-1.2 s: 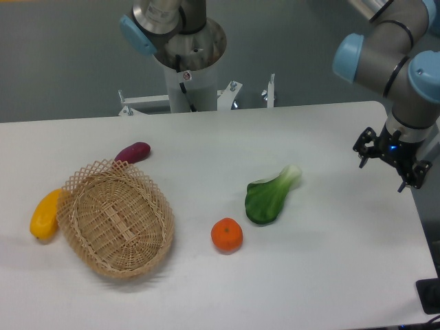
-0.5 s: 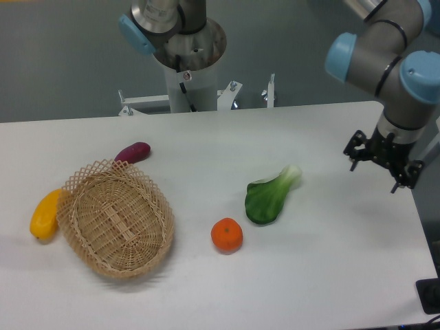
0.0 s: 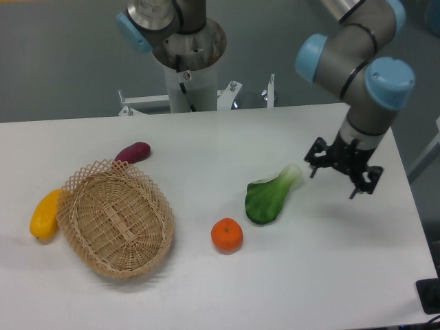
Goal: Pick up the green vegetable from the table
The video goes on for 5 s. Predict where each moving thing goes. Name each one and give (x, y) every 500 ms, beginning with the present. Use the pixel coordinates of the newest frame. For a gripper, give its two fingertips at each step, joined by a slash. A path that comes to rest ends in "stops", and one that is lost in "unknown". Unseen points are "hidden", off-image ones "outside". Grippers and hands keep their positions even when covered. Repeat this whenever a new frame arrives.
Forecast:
green bok choy: (271, 197) (271, 197) (271, 197) (271, 197) (271, 197) (273, 200) (273, 201) (296, 197) (321, 192) (345, 188) (355, 187)
gripper: (350, 195)/(313, 176) (322, 202)/(290, 182) (303, 198)/(274, 176) (294, 200)/(266, 178) (292, 203)/(264, 183) (291, 207)/(262, 189) (284, 204)/(269, 195) (289, 200)/(275, 192) (322, 199)/(306, 193) (362, 191)/(345, 184) (382, 193)/(365, 185)

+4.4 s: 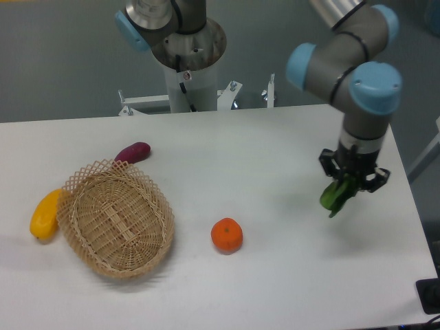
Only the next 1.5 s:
green bok choy: (344, 188) (354, 187) (364, 187) (372, 187)
gripper: (359, 192)/(342, 185) (382, 193)/(365, 185) stops

